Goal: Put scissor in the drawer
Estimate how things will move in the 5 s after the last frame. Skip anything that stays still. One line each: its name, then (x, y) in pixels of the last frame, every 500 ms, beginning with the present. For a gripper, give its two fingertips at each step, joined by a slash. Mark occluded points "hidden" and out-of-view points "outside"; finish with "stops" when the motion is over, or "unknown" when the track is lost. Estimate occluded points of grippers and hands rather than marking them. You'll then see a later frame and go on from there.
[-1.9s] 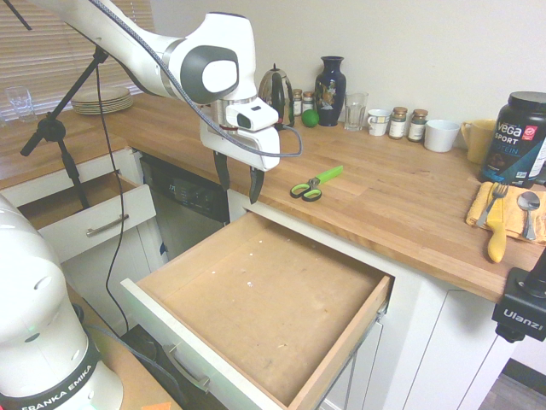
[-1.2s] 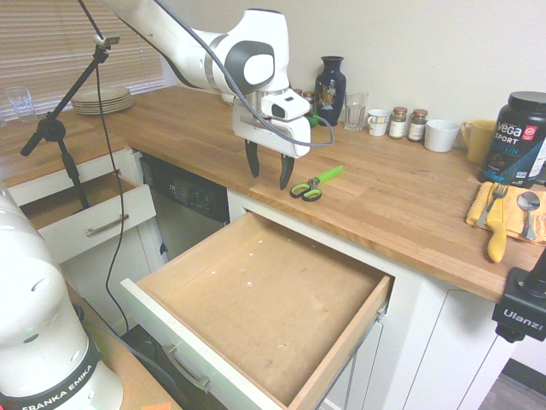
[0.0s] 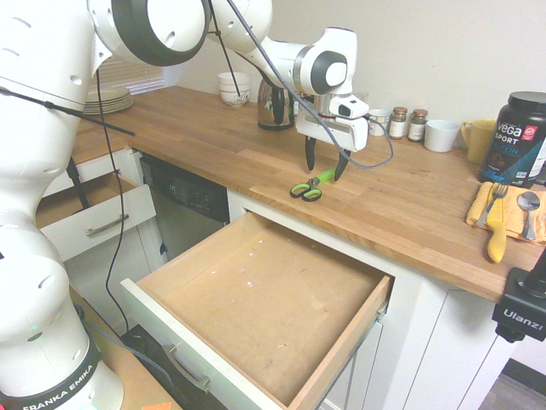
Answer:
green and black scissors: (315, 184) (313, 183) (312, 182) (311, 180) (314, 177) (316, 174) (317, 171) (311, 170) stops
gripper: (336, 178)/(313, 168) (335, 179)/(312, 170) (325, 179)/(311, 173) (321, 177)/(316, 175) (326, 170)/(325, 169) (329, 146)/(328, 146) (332, 132)/(331, 132) (329, 135)/(329, 135) (317, 141)/(317, 141) (308, 150)/(303, 148) (315, 163)/(303, 156)

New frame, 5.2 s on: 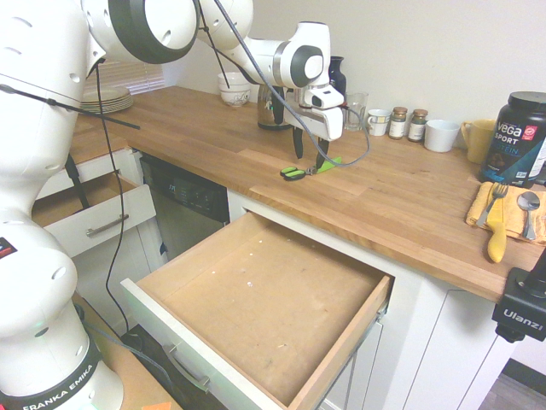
green and black scissors: (311, 170) (311, 170) (311, 170) (310, 171) (312, 170) (316, 166) (317, 153) (304, 138) (279, 142) (264, 171) (260, 206)
gripper: (318, 165)/(304, 157) (322, 174)/(304, 164) (324, 175)/(305, 165) (319, 173)/(308, 167) (317, 171)/(313, 169) (321, 163)/(319, 163) (321, 150)/(320, 150) (309, 133)/(307, 132) (282, 136)/(280, 136) (260, 176)/(258, 175) (262, 212)/(260, 210)

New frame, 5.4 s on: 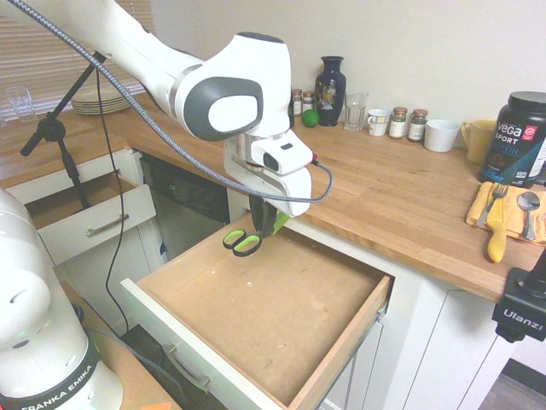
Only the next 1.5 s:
green and black scissors: (257, 235) (254, 271) (257, 302) (267, 313)
gripper: (265, 234)/(263, 232) (262, 269)/(260, 268) (266, 297)/(264, 296) (277, 309)/(275, 308)

